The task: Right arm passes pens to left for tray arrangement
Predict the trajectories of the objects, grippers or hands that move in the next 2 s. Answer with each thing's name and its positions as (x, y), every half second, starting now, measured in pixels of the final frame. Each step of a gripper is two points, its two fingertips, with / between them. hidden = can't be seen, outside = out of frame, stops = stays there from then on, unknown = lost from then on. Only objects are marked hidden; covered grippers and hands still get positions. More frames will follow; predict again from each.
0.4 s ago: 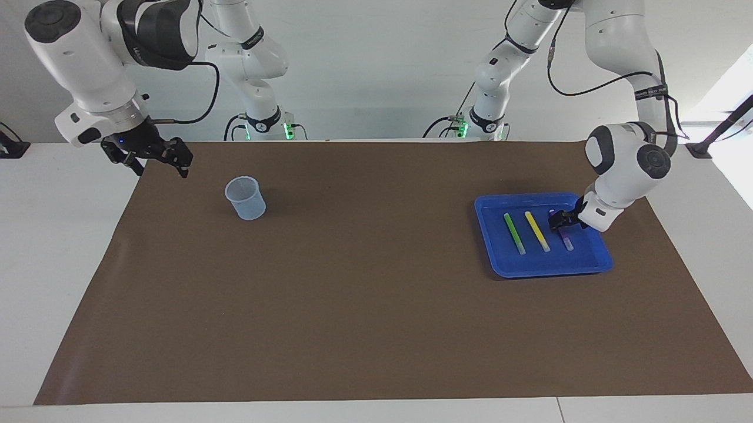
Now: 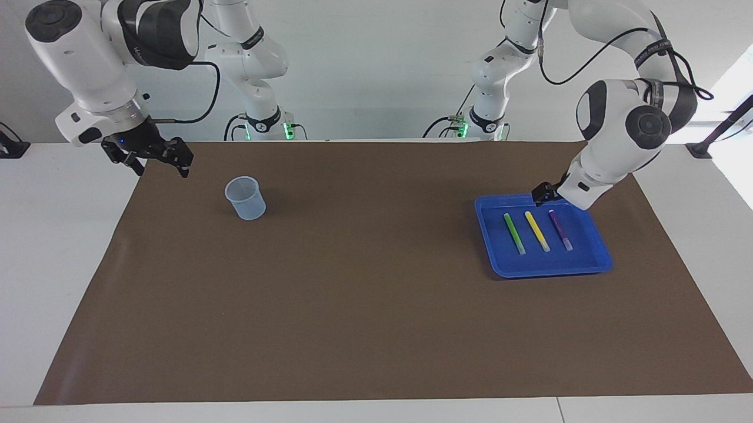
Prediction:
robot's left gripper: (540, 204)/(575, 201) (536, 158)/(573, 155) (535, 161)/(572, 158) (531, 164)/(568, 161) (544, 166)/(581, 161)

